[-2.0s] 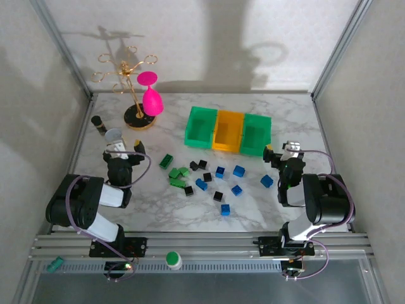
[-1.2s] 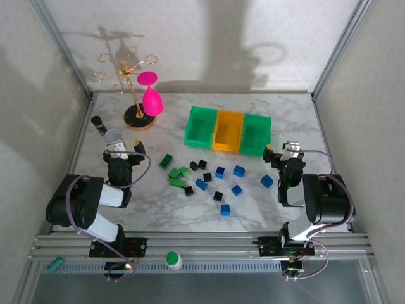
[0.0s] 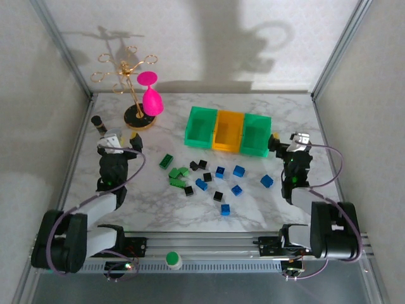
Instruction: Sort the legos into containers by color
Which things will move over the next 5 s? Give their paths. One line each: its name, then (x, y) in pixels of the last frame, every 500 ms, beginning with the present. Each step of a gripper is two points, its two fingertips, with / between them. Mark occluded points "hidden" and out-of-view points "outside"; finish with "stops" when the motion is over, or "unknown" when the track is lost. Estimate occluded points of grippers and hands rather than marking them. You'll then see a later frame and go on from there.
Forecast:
robot's left gripper: (110, 138)/(132, 133) (96, 144)/(113, 130) (107, 150)/(123, 137) (149, 160)/(166, 155) (166, 168)/(185, 166) (164, 164)/(184, 162) (163, 164)/(183, 161) (159, 163)/(179, 160) (158, 155)/(179, 151) (156, 151)/(177, 147) (157, 150)/(177, 145)
robot's right gripper: (277, 134)/(299, 138) (282, 129)/(300, 139) (263, 136)/(281, 146) (232, 163)/(253, 167) (217, 170)/(236, 172) (214, 169)/(227, 170) (217, 168)/(224, 169) (217, 161)/(223, 162) (225, 132)/(232, 133) (225, 126)/(232, 127) (221, 122)/(228, 122)

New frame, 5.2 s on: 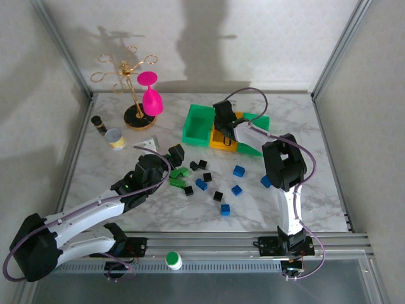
robot's left gripper: (156, 150)/(177, 144) (156, 149)/(176, 143) (162, 153)/(181, 149) (171, 164)/(190, 162) (169, 165)/(188, 162) (168, 165)/(187, 162) (168, 165)/(188, 161) (169, 165)/(189, 161) (169, 164)/(189, 161) (168, 159)/(189, 155) (167, 153)/(188, 149)
robot's right gripper: (220, 121)/(229, 122) (221, 116)/(230, 117) (227, 130)/(238, 132) (235, 167)/(249, 170) (223, 172)/(239, 174) (221, 169)/(237, 170) (226, 170)/(239, 170) (225, 167)/(234, 167) (226, 166)/(233, 167) (223, 153)/(231, 153) (225, 130)/(231, 130)

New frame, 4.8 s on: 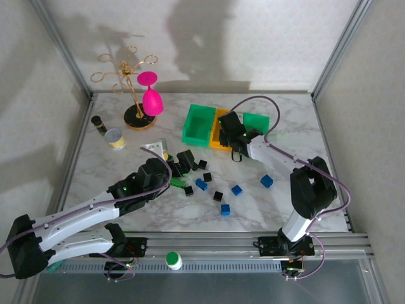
robot's left gripper: (167, 154)/(188, 150) (166, 152)/(187, 148) (165, 151)/(186, 147) (165, 151)/(186, 147) (169, 154)/(189, 151) (173, 165)/(192, 163) (174, 168)/(194, 165) (172, 167)/(192, 164) (170, 167)/(191, 164) stops
robot's right gripper: (226, 136)/(233, 137) (221, 128)/(228, 129) (220, 131)/(228, 132) (220, 126)/(229, 126) (229, 136)/(239, 138) (235, 169)/(248, 171) (232, 180)/(247, 182) (225, 188)/(238, 188) (229, 191)/(238, 191) (231, 189)/(238, 189) (230, 176)/(237, 176)

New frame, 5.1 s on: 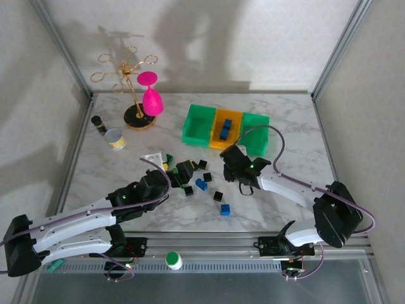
robot's left gripper: (167, 164)/(188, 160) (161, 156)/(182, 151) (160, 151)/(182, 147) (161, 149)/(182, 145) (161, 149)/(182, 145) (161, 149)/(182, 144) (165, 161)/(185, 158) (164, 170)/(184, 168) (161, 174)/(182, 172) stops
robot's right gripper: (229, 172)/(236, 172) (227, 141)/(233, 142) (223, 128)/(229, 128) (219, 128)/(226, 128) (219, 125)/(227, 125) (224, 126)/(233, 126) (220, 159)/(233, 159) (220, 192)/(237, 191) (219, 208)/(233, 207) (222, 210)/(231, 209) (219, 198)/(227, 198)

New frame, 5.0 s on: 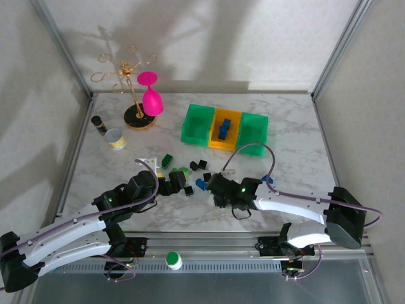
robot's left gripper: (162, 174)/(182, 172) (160, 165)/(181, 164) (160, 157)/(183, 155) (159, 156)/(181, 154) (158, 156)/(181, 154) (160, 156)/(182, 154) (170, 159)/(191, 158) (183, 166)/(203, 166) stops
robot's right gripper: (219, 198)/(227, 197) (220, 149)/(228, 149) (221, 131)/(227, 131) (220, 134)/(226, 134) (218, 127)/(226, 127) (220, 120)/(231, 121) (236, 141)/(251, 144) (249, 166)/(268, 172) (255, 169)/(275, 178) (243, 177)/(262, 182) (250, 179)/(263, 183)

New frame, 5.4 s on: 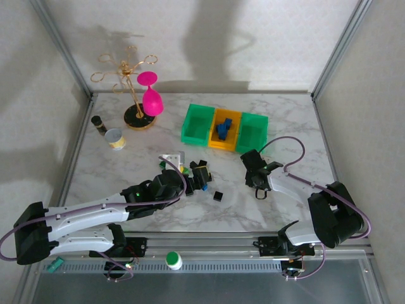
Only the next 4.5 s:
robot's left gripper: (183, 167)/(204, 167) (183, 166)/(204, 166) (175, 156)/(197, 155) (168, 152)/(189, 149) (164, 151)/(186, 148) (164, 151)/(185, 148) (162, 155)/(183, 152) (156, 165)/(176, 161) (152, 166)/(173, 161) (152, 166)/(172, 161)
robot's right gripper: (253, 180)/(261, 182) (248, 166)/(254, 167) (229, 142)/(235, 142) (222, 135)/(228, 135) (222, 129)/(228, 129) (221, 126)/(231, 127) (216, 137)/(230, 137) (203, 176)/(216, 172) (200, 186)/(210, 181) (199, 188)/(207, 184)

